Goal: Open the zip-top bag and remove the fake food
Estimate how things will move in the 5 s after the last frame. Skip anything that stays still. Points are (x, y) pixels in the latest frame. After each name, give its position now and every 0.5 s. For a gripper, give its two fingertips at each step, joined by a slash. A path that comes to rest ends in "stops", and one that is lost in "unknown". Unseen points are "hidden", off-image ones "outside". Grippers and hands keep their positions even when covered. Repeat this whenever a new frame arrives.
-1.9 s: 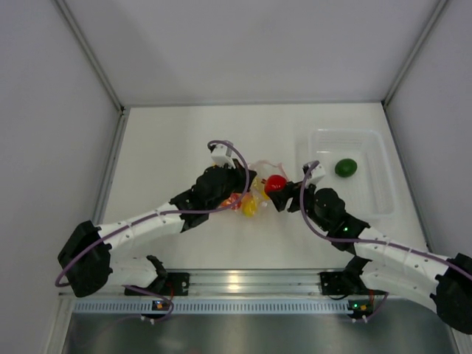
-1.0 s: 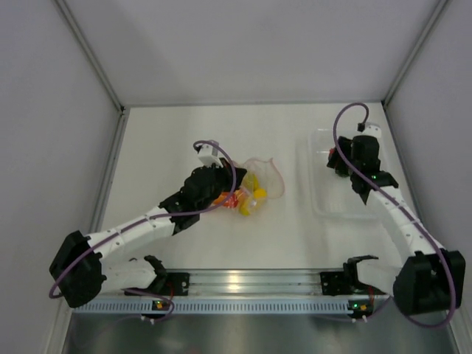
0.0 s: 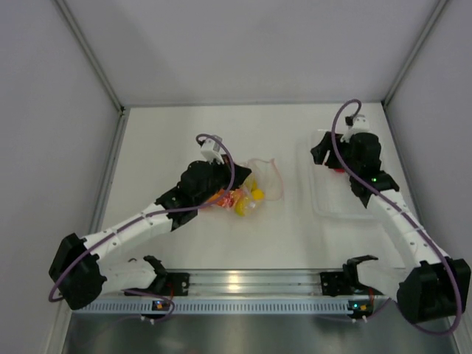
clear zip-top bag of fake food: (242, 187) (239, 188) (238, 188) (237, 188) (235, 188) (233, 187) (231, 187) (231, 187) (232, 188) (234, 188) (236, 188)
red fake tomato: (339, 162) (336, 167) (331, 178) (327, 186) (328, 185) stops
robot's left gripper: (249, 169)/(249, 169) (256, 171)/(256, 171) (256, 172)/(256, 172) (257, 172)/(257, 172) (258, 171)/(258, 171) (259, 173)/(259, 173) (258, 173)/(258, 173) (257, 173)/(257, 173) (255, 173)/(255, 173) stops
robot's right gripper: (311, 150)/(329, 151) (267, 179)/(275, 175) (259, 181)/(266, 178) (252, 186)/(259, 184) (247, 185)/(257, 183) (240, 184)/(253, 182) (239, 184)/(248, 181) (240, 184)/(248, 181) (242, 183)/(250, 180) (246, 182)/(254, 178) (255, 183)/(263, 179)

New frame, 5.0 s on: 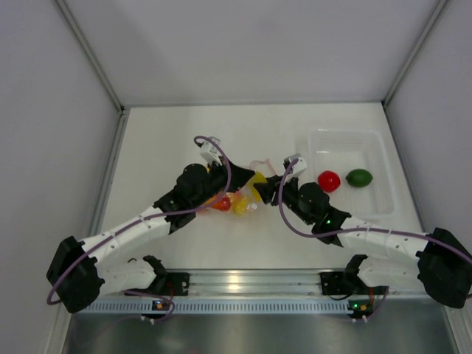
clear zip-top bag of fake food: (236, 188) (237, 186) (238, 185) (239, 184) (237, 187) (237, 188) (236, 189) (235, 191) (237, 196) (236, 200) (232, 199)
green fake lime: (359, 178) (359, 178) (359, 178) hidden (359, 178) (364, 187) stops
yellow fake starfruit: (257, 184) (265, 180) (287, 170) (325, 154) (343, 157) (340, 173) hidden (340, 173) stops
long yellow fake vegetable: (245, 202) (246, 199) (247, 198) (247, 198) (245, 200) (244, 201) (245, 202) (248, 207) (249, 211) (248, 214) (247, 216)
robot's left gripper: (253, 171)/(253, 171) (249, 168)/(249, 168) (247, 166)/(247, 166) (248, 167)/(248, 167) (249, 169)/(249, 169) (249, 172)/(249, 172) (253, 173)/(253, 173) (256, 174)/(256, 174) (258, 183)/(258, 183) (258, 193)/(258, 193) (255, 194)/(255, 194)
robot's right gripper: (256, 183)/(264, 179) (266, 183)/(275, 179) (279, 181)/(289, 177) (325, 152)/(335, 154) (339, 152)/(352, 156) (323, 149)/(345, 157) (272, 180)/(284, 176) (253, 195)/(264, 192) (252, 190)/(262, 190) (252, 205)/(261, 207) (250, 209)/(261, 213)

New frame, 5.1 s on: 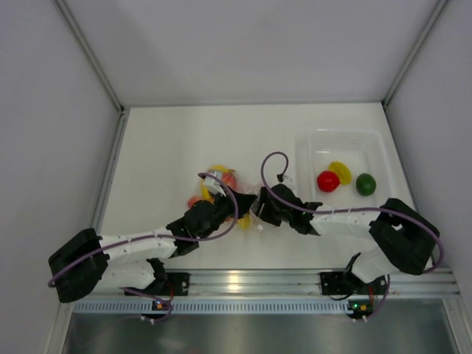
long yellow fake vegetable: (247, 216) (248, 215) (249, 213) (252, 207) (256, 203) (263, 200) (286, 180) (334, 154) (352, 161) stops
robot's left gripper: (256, 195)/(256, 195) (254, 196)/(254, 196) (253, 197)/(253, 197) (251, 195)/(251, 195) (247, 192)/(247, 192) (246, 193)/(246, 193) (247, 194)/(247, 194) (248, 194)/(248, 194) (252, 192)/(252, 192) (256, 193)/(256, 193) (257, 193)/(257, 193)
robot's right gripper: (247, 211)/(260, 216) (242, 206)/(254, 212) (245, 206)/(254, 209) (246, 205)/(256, 206) (252, 204)/(262, 205) (259, 201)/(269, 200) (272, 188)/(283, 187) (336, 152)/(347, 156) (341, 154)/(361, 163) (334, 143)/(351, 150) (268, 193)/(277, 192)

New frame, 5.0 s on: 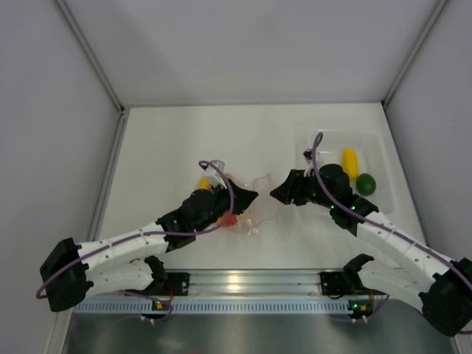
clear zip-top bag of fake food: (237, 204) (235, 204) (233, 204) (234, 204) (235, 204) (238, 206) (237, 207) (233, 209) (230, 209) stops
robot's left gripper: (257, 193)/(257, 193) (253, 195)/(253, 195) (247, 196)/(247, 196) (247, 196)/(247, 196) (258, 195)/(258, 195) (264, 199)/(264, 199) (266, 199)/(266, 199) (263, 201)/(263, 201) (259, 199)/(259, 199) (255, 197)/(255, 197) (251, 198)/(251, 198)
robot's right gripper: (271, 192)/(280, 191) (247, 202)/(256, 201) (237, 205)/(251, 204) (236, 204)/(250, 205) (242, 204)/(251, 206) (246, 201)/(253, 204) (241, 204)/(249, 206) (234, 209)/(247, 210) (225, 211)/(242, 211) (220, 213)/(238, 213) (220, 215)/(238, 214)

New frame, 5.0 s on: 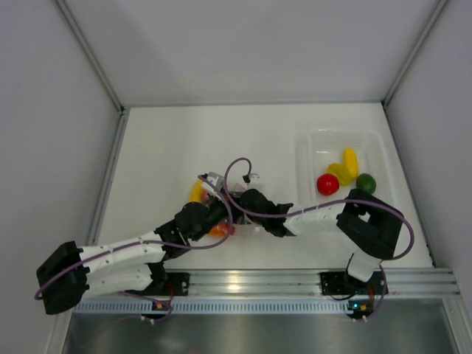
clear zip-top bag of fake food: (226, 209) (231, 211) (235, 214) (240, 217) (241, 216) (243, 214) (244, 214) (244, 216) (245, 213) (244, 210) (240, 206)
orange-pink fake peach: hidden hidden hidden hidden hidden hidden (251, 203) (252, 203) (255, 196) (263, 194) (292, 184)
robot's left gripper: (251, 198)/(251, 198) (256, 201)/(256, 201) (260, 203)/(260, 203) (265, 205)/(265, 205) (267, 206)/(267, 206) (266, 202)/(266, 202) (268, 204)/(268, 204) (263, 207)/(263, 207) (245, 196)/(245, 196) (238, 196)/(238, 196) (234, 194)/(234, 194)
robot's right gripper: (220, 215)/(238, 214) (227, 219)/(246, 218) (235, 217)/(254, 216) (244, 218)/(262, 214) (250, 212)/(268, 209) (249, 205)/(268, 204) (253, 204)/(271, 201) (249, 210)/(266, 202) (250, 197)/(268, 191) (253, 202)/(270, 192) (282, 192)/(301, 186)

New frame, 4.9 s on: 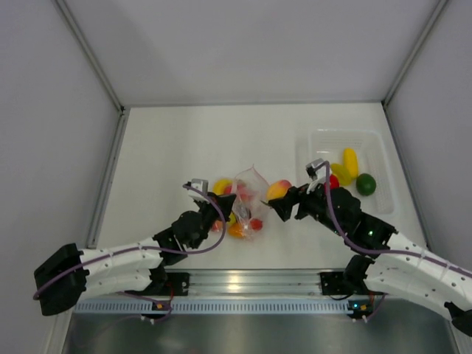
clear zip-top bag of fake food: (240, 206) (240, 204) (247, 208) (248, 210) (247, 210) (247, 210) (251, 207) (250, 206) (250, 205) (246, 207) (242, 208)
orange-pink fake peach: (280, 191) (326, 164) (350, 157) (348, 153) (341, 155) (328, 158) hidden (332, 157) stops
robot's left gripper: (234, 194)/(234, 194) (236, 193)/(236, 193) (252, 199)/(252, 199) (255, 203)/(255, 203) (255, 202)/(255, 202) (256, 202)/(256, 202) (263, 196)/(263, 196) (268, 194)/(268, 194) stops
robot's right gripper: (271, 199)/(289, 191) (319, 165)/(340, 169) (343, 153)/(362, 163) (343, 149)/(363, 158) (336, 146)/(355, 155) (331, 142)/(354, 151) (305, 155)/(318, 157) (273, 182)/(279, 181) (266, 190)/(270, 190) (251, 201)/(256, 201) (246, 201)/(251, 202)

